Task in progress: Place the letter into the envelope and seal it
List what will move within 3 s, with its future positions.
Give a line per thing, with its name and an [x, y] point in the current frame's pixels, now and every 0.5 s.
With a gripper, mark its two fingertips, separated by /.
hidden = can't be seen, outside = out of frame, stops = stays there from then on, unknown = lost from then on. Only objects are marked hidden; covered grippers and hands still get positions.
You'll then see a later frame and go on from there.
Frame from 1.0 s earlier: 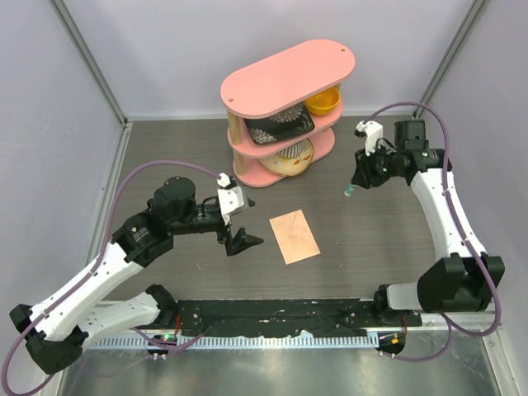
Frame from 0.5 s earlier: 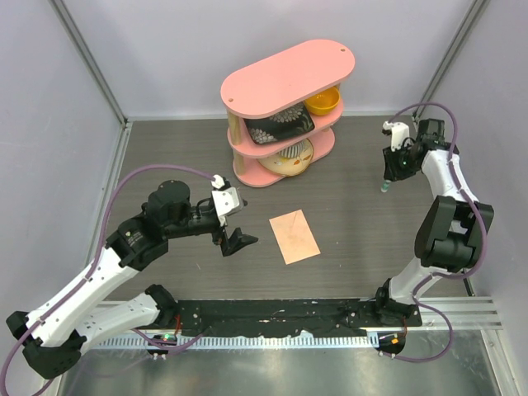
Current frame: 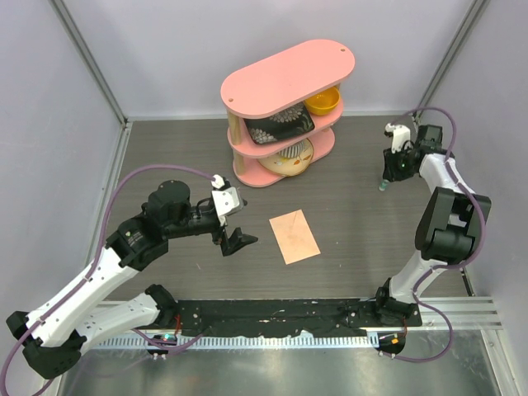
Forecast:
robot's left gripper: [247, 204]/[258, 237] [247, 204]/[257, 237] [247, 204]/[257, 237] [247, 205]/[257, 238] [247, 205]/[257, 238] [248, 204]/[260, 235] [227, 171]/[245, 186]
robot's right gripper: [385, 178]/[390, 176] [384, 178]/[389, 176] [389, 178]/[394, 177] [387, 180]/[392, 179] [382, 186]/[394, 183] [379, 184]/[400, 179] [392, 140]/[418, 133]

